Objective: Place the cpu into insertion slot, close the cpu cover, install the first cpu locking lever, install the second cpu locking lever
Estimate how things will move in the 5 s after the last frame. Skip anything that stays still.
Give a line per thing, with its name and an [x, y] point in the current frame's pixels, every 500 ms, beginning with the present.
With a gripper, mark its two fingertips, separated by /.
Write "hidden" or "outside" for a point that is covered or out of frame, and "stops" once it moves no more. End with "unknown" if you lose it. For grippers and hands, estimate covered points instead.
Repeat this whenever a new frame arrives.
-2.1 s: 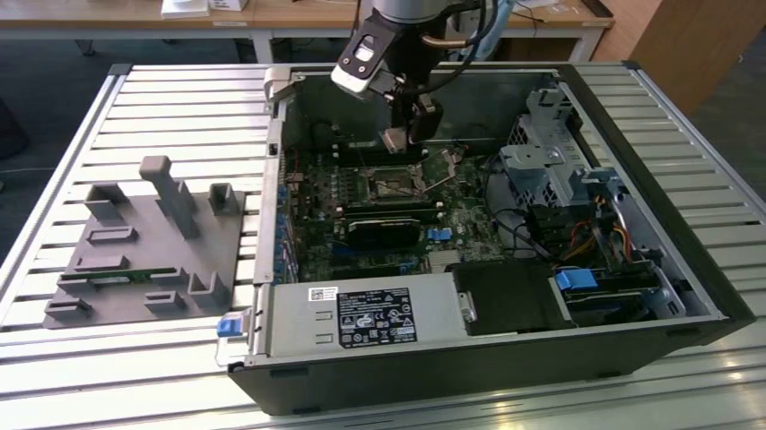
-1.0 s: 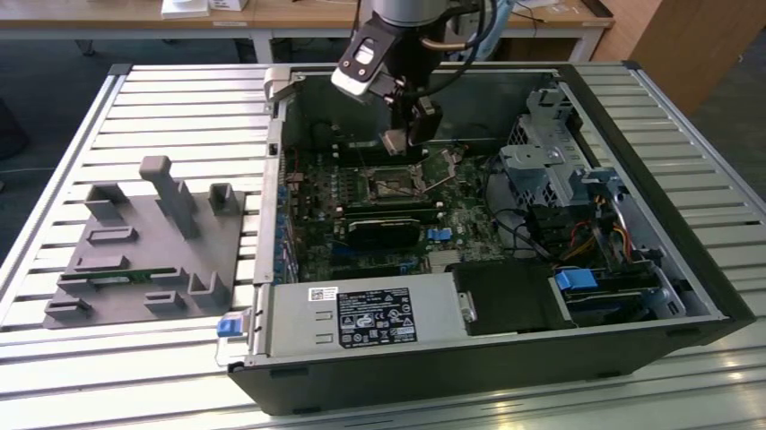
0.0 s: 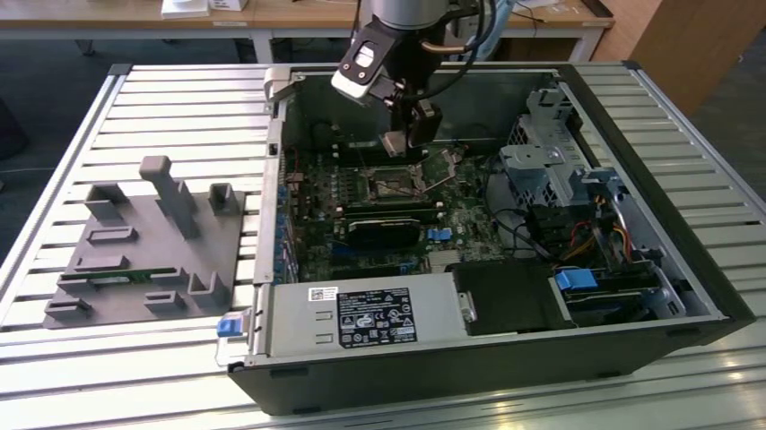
square silver CPU: [401, 142] [401, 142] [401, 142] [401, 143] [401, 145] [401, 146] [400, 148] [400, 151] [400, 153] stops
gripper: [410, 164]/[399, 142] [410, 164]/[399, 142] [410, 164]/[399, 142] [410, 165]/[399, 143] [409, 166]/[400, 144] [409, 168]/[401, 145] [408, 169]/[401, 147] [407, 173]/[401, 150] [406, 176]/[400, 153] stops

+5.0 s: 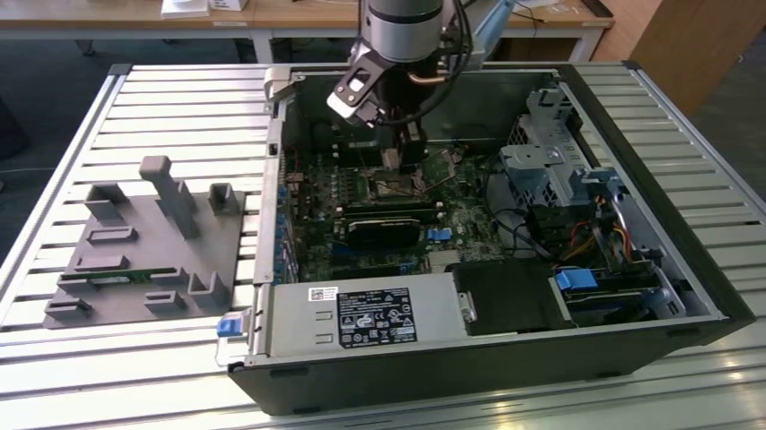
square silver CPU: [399, 158] [399, 161] [399, 165] [399, 168] [399, 171] [398, 173] [397, 174] [396, 175] stops
gripper: [405, 180]/[399, 158] [404, 183]/[399, 162] [404, 186]/[399, 165] [403, 190]/[398, 168] [403, 193]/[398, 171] [402, 194]/[397, 173] [400, 195]/[396, 174] [400, 197]/[395, 176] stops

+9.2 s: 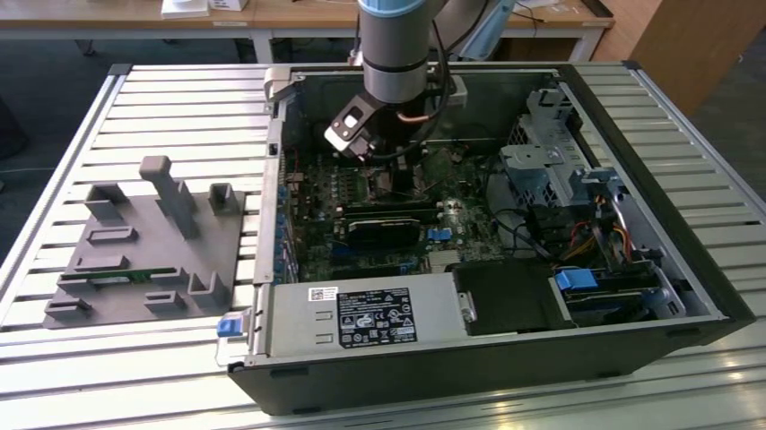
gripper: [397, 202]/[392, 178] [397, 202]/[392, 178] [397, 201]/[392, 176] [397, 201]/[392, 176] [397, 201]/[393, 177] [398, 200]/[393, 176] [398, 198]/[393, 174] [397, 198]/[393, 177] [396, 192]/[394, 182] [394, 187]/[394, 185] [394, 185]/[394, 185]

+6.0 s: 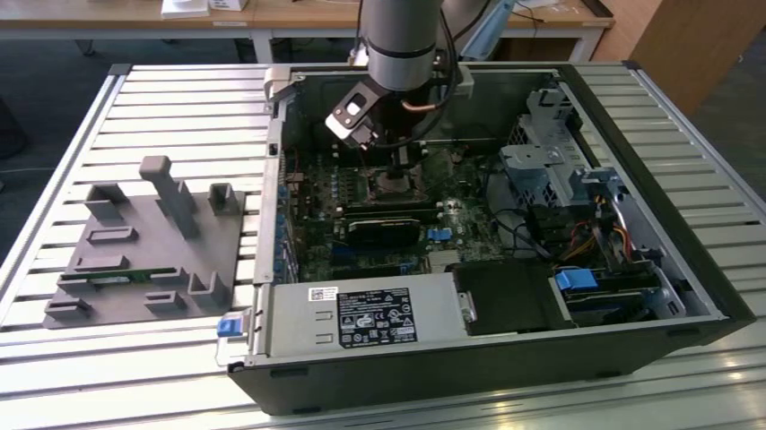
gripper: [394, 184]/[394, 184] [394, 183]/[394, 183] [394, 183]/[394, 182] [395, 181]/[394, 181] [395, 179]/[395, 179] [395, 177]/[395, 177] [395, 178]/[395, 177] [396, 178]/[396, 178] [399, 178]/[399, 178] [399, 175]/[399, 175] [400, 169]/[400, 169]

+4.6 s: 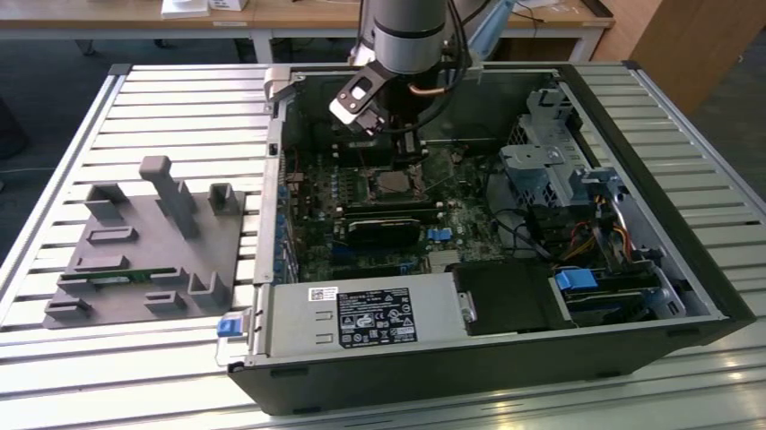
gripper: [399, 174]/[399, 174] [400, 168]/[400, 168] [400, 164]/[400, 164] [401, 166]/[401, 166] [401, 168]/[401, 168] [404, 168]/[403, 167] [404, 162]/[404, 162] [411, 162]/[411, 161] [422, 163]/[422, 163] [429, 165]/[429, 165] [438, 165]/[438, 165]

